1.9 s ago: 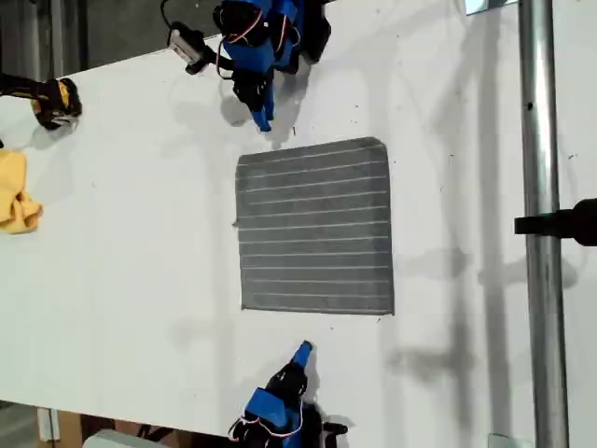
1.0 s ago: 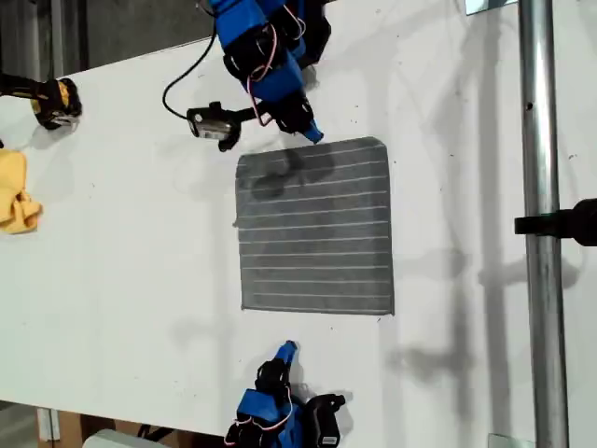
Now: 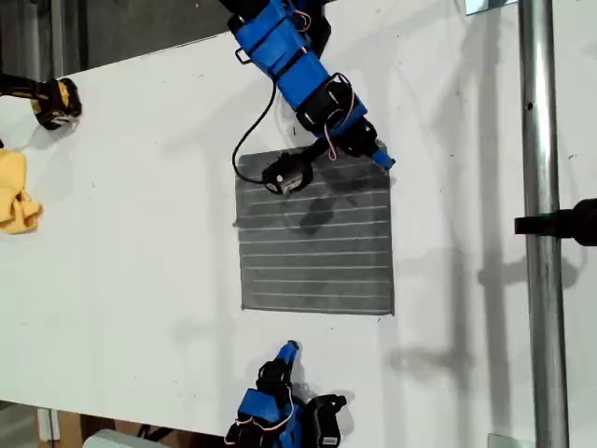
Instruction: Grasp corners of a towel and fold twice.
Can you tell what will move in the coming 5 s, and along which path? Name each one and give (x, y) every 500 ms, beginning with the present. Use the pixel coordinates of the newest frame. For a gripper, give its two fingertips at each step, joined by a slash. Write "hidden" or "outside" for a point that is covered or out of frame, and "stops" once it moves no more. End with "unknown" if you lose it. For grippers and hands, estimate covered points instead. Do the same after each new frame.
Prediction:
gray striped towel: (315, 228) (316, 227) (314, 225) (314, 225) (314, 225) (313, 225) (312, 226) (310, 226) (320, 231) (317, 231) (303, 231)
robot's left gripper: (294, 339)/(294, 340) (297, 340)/(298, 344) (296, 344)/(296, 346) (342, 300)/(341, 301) (364, 284)/(363, 285) (372, 290)/(354, 306) (381, 287)/(363, 303) (377, 286)/(376, 287) (381, 315)/(380, 316) (374, 318)/(373, 319) (305, 297)/(304, 299)
robot's right gripper: (358, 138)/(379, 162) (358, 142)/(368, 157) (357, 143)/(358, 144) (357, 144)/(357, 144) (357, 144)/(357, 145) (357, 144)/(357, 145) (358, 145)/(358, 145) (358, 146)/(359, 146) (366, 131)/(367, 132) (360, 129)/(361, 130) (289, 155)/(289, 155)

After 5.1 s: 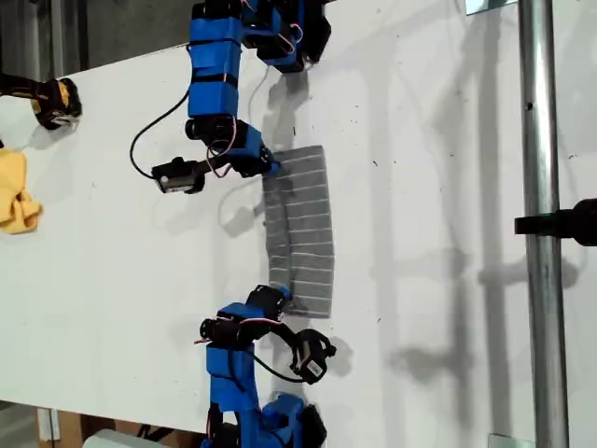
gray striped towel: (298, 231) (294, 231) (290, 231) (290, 231) (296, 231) (301, 231) (301, 231) (300, 232) (296, 236) (295, 249) (294, 221)
robot's left gripper: (290, 293)/(289, 294) (271, 298)/(270, 299) (300, 303)/(300, 304) (309, 302)/(308, 303) (306, 314)/(298, 333) (294, 344)/(291, 356) (299, 341)/(299, 348) stops
robot's right gripper: (270, 159)/(271, 159) (246, 147)/(246, 147) (293, 148)/(293, 149) (301, 143)/(301, 145) (298, 128)/(305, 148) (282, 107)/(282, 123) (303, 107)/(297, 127) (298, 127)/(296, 153) (284, 145)/(284, 171) (281, 181)/(281, 182) (274, 151)/(273, 152)

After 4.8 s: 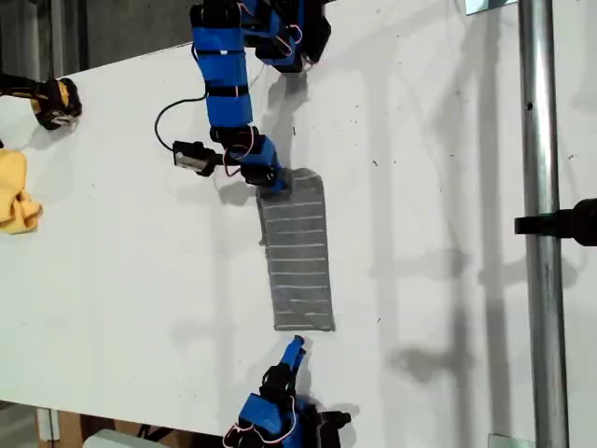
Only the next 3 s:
gray striped towel: (296, 248) (291, 185) (292, 204) (292, 215) stops
robot's right gripper: (279, 177)/(279, 178) (277, 109)/(277, 110) (266, 174)/(266, 175) (278, 228)/(278, 229) (287, 230)/(288, 245) (242, 209)/(240, 218) (281, 144)/(281, 145)

